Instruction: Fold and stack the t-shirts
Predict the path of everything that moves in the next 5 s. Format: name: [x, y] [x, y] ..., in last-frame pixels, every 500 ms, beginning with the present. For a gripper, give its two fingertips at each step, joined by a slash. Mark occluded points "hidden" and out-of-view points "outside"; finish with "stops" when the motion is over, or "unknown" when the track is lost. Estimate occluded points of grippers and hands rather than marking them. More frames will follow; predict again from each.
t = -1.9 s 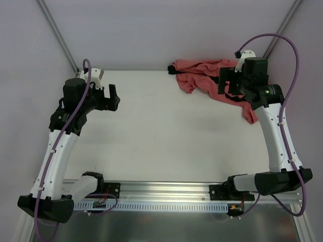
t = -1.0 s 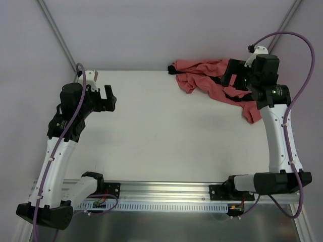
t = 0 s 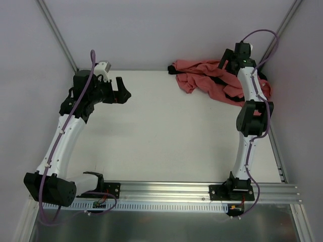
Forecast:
salmon red t-shirt: [225, 78] [225, 78] [225, 78] [225, 78] [225, 78] [225, 78] [224, 78] [223, 79] [212, 87] [212, 95] [212, 98]
robot's left gripper: [114, 93]/[131, 94] [120, 81]/[136, 82] [125, 85]/[140, 85] [126, 76]/[142, 76] [127, 75]/[142, 76] [127, 76]/[142, 76] [127, 79]/[142, 79] [129, 78]/[144, 79] [130, 75]/[145, 76] [140, 81]/[152, 80] [162, 97]/[170, 91]
robot's right gripper: [222, 67]/[237, 74] [239, 64]/[252, 73] [231, 59]/[240, 69] [227, 68]/[228, 70] [225, 68]/[230, 78] [227, 64]/[232, 75] [228, 74]/[228, 74] [230, 73]/[230, 73] [231, 88]/[231, 88] [229, 96]/[240, 108] [232, 78]/[243, 91]

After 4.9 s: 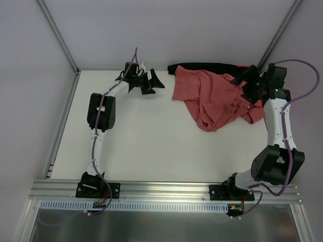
salmon red t-shirt: [212, 98] [212, 98] [212, 98] [212, 98] [212, 98] [204, 98] [196, 99] [192, 101] stops
robot's left gripper: [156, 92]/[165, 87] [175, 102]/[183, 96] [174, 102]/[183, 97] [171, 98]/[181, 95] [174, 97]/[178, 96] [172, 99]/[173, 99] [138, 74]/[138, 74] [121, 113]/[136, 112] [119, 108]/[135, 107] stops
robot's right gripper: [231, 82]/[242, 94] [231, 77]/[242, 90] [230, 78]/[240, 90] [229, 76]/[239, 89] [229, 77]/[238, 90] [228, 78]/[237, 91] [222, 92]/[230, 105] [210, 99]/[220, 111] [177, 101]/[193, 101] [183, 113]/[199, 107] [171, 113]/[185, 108]

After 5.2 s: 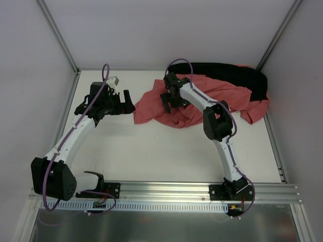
salmon red t-shirt: [189, 101] [190, 102] [191, 103] [192, 104] [194, 107] [194, 107] [194, 107] [193, 107] [193, 107] [194, 106] [190, 102]
robot's left gripper: [118, 109]/[134, 108] [117, 111]/[133, 110] [117, 111]/[133, 110] [119, 111]/[135, 110] [121, 109]/[137, 108] [121, 109]/[137, 108] [122, 110]/[137, 109] [133, 116]/[147, 114] [151, 136]/[162, 132] [160, 137]/[168, 134] [155, 120]/[156, 120]
robot's right gripper: [170, 113]/[185, 108] [174, 106]/[188, 103] [181, 103]/[181, 103] [193, 111]/[193, 111] [200, 115]/[202, 115] [200, 116]/[200, 116] [205, 113]/[205, 113] [230, 115]/[230, 115] [229, 117]/[229, 117] [229, 117]/[229, 117] [233, 113]/[233, 113]

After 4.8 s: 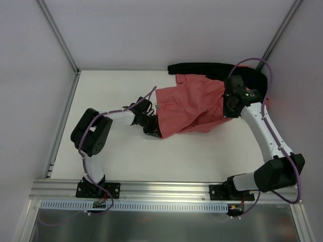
salmon red t-shirt: [194, 106] [183, 93] [182, 112] [182, 130] [182, 140] [178, 118] [178, 90] [182, 86] [176, 128] [175, 130] [168, 123]
robot's left gripper: [161, 136]/[162, 136] [120, 68]/[120, 68] [104, 97]/[105, 97] [78, 110]/[79, 110] [78, 119]/[78, 119] [90, 69]/[90, 69] [97, 38]/[98, 38] [59, 60]/[60, 60] [75, 71]/[76, 71] [114, 89]/[115, 90] [120, 77]/[121, 77]
robot's right gripper: [230, 116]/[230, 116] [246, 95]/[246, 95] [283, 97]/[283, 97] [308, 106]/[308, 106] outside [281, 51]/[281, 51] [262, 30]/[262, 30] outside [311, 60]/[311, 60] [241, 74]/[241, 74] [217, 62]/[217, 62]

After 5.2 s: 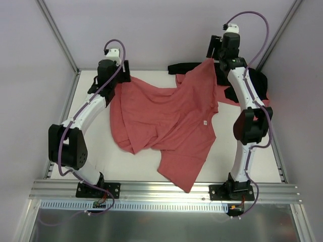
robot's left gripper: [115, 71]/[128, 71] [112, 79]/[130, 78] [126, 137]/[139, 130] [130, 139]/[141, 131] [126, 143]/[139, 136] [137, 142]/[137, 141] [135, 140]/[138, 139] [136, 140]/[136, 140] [127, 127]/[127, 127] [116, 117]/[117, 117] [107, 102]/[108, 101]
robot's right gripper: [210, 51]/[223, 53] [217, 61]/[234, 64] [224, 69]/[243, 72] [225, 72]/[245, 75] [225, 72]/[245, 75] [227, 71]/[247, 75] [227, 71]/[247, 75] [227, 71]/[247, 75] [227, 71]/[247, 75] [225, 73]/[245, 76] [225, 73]/[245, 76]

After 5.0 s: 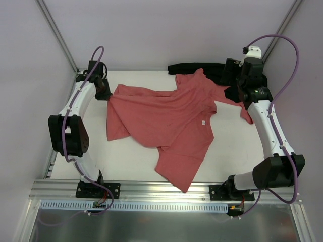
robot's left gripper: [107, 100]/[108, 99] [100, 101]/[116, 98] [113, 126]/[127, 119] [115, 130]/[128, 123] [114, 125]/[128, 118] [113, 119]/[127, 112] [112, 119]/[126, 112] [109, 131]/[124, 125] [105, 146]/[121, 140] [110, 146]/[125, 139] [118, 143]/[118, 142]
robot's right gripper: [225, 73]/[245, 76] [225, 75]/[244, 78] [221, 108]/[240, 111] [205, 140]/[222, 142] [186, 137]/[201, 137] [186, 140]/[201, 141] [203, 137]/[220, 139] [217, 129]/[234, 133] [217, 125]/[234, 129] [217, 122]/[235, 127] [217, 118]/[235, 123]

